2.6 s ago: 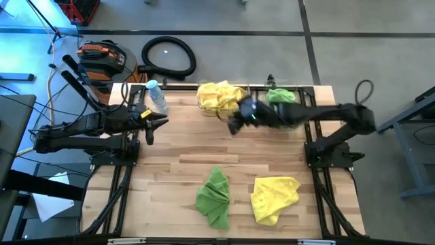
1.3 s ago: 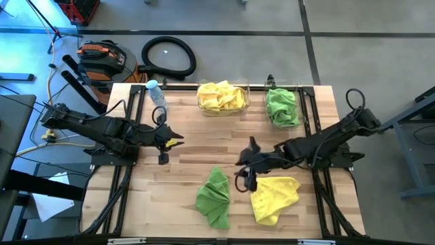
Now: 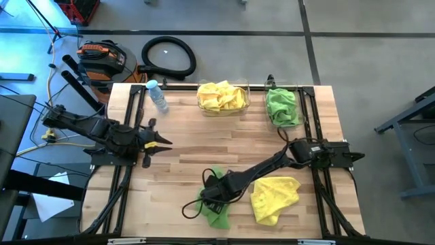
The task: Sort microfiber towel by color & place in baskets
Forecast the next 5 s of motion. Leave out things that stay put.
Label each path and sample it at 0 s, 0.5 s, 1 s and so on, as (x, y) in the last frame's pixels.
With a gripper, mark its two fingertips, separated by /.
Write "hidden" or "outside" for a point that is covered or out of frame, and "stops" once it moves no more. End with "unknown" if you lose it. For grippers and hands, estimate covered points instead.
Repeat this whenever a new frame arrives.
green microfiber towel: (213, 198) (215, 190) (228, 158) (261, 111) (282, 98) (281, 105) stops
robot's left gripper: (173, 144)/(172, 148) (171, 144)/(170, 148) (171, 142)/(170, 146) (171, 129)/(171, 133) (167, 117)/(169, 120) stops
robot's right gripper: (218, 198)/(223, 190) (221, 190)/(221, 190) (228, 155)/(228, 154) (272, 105)/(272, 105) (293, 92)/(293, 92) (285, 106)/(285, 106) (282, 111)/(284, 110) (281, 108)/(287, 107) (285, 94)/(291, 93) (279, 98)/(285, 97) (276, 105)/(282, 104)

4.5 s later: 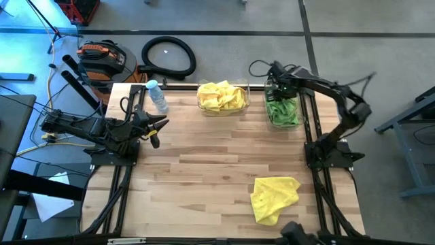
yellow microfiber towel: (273, 198) (273, 198) (273, 198) (273, 198) (273, 198) (273, 198) (273, 199) (269, 197) (262, 185) (257, 177) (256, 176)
robot's left gripper: (167, 117)/(169, 120) (167, 117)/(169, 120) (167, 117)/(168, 120) (167, 117)/(168, 120) (169, 122)/(170, 125) (170, 126)/(171, 129) (171, 130)/(172, 134) (171, 130)/(172, 134) (169, 141)/(169, 143) (173, 144)/(173, 144) (168, 140)/(168, 140)
robot's right gripper: (279, 98)/(285, 97) (276, 105)/(282, 104) (280, 98)/(286, 97) (280, 108)/(286, 106) (270, 134)/(277, 132) (273, 169)/(280, 169) (269, 194)/(277, 194) (267, 196)/(270, 196) (260, 178)/(260, 178) (256, 170)/(256, 170) (256, 171)/(256, 171)

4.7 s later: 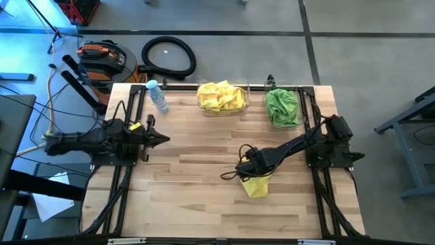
yellow microfiber towel: (256, 176) (256, 176) (245, 164) (245, 112) (236, 82) (233, 92) (234, 94) stops
robot's right gripper: (256, 170)/(256, 170) (255, 170)/(255, 170) (246, 159)/(246, 159) (248, 112)/(248, 112) (239, 76)/(239, 76) (242, 86)/(242, 86) (241, 90)/(241, 90) (239, 97)/(239, 97) (238, 100)/(239, 99) (238, 95)/(241, 90) (226, 97)/(230, 93)

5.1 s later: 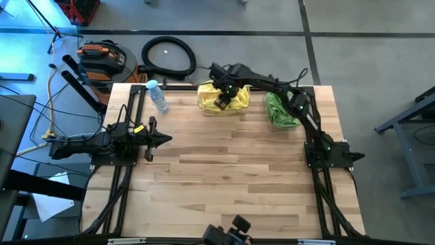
robot's right gripper: (225, 100)/(228, 96) (228, 103)/(231, 99) (213, 95)/(217, 91) (214, 102)/(217, 99) (211, 91)/(214, 87) (218, 95)/(222, 92) (218, 94)/(224, 90) (211, 104)/(214, 99) (203, 132)/(203, 131) (216, 148)/(216, 148) (246, 146)/(246, 146)

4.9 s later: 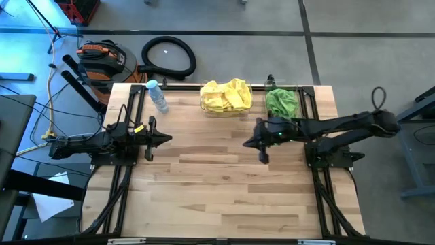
robot's right gripper: (242, 145)/(242, 145) (254, 146)/(254, 146) (263, 144)/(263, 144) (271, 141)/(271, 141) stops

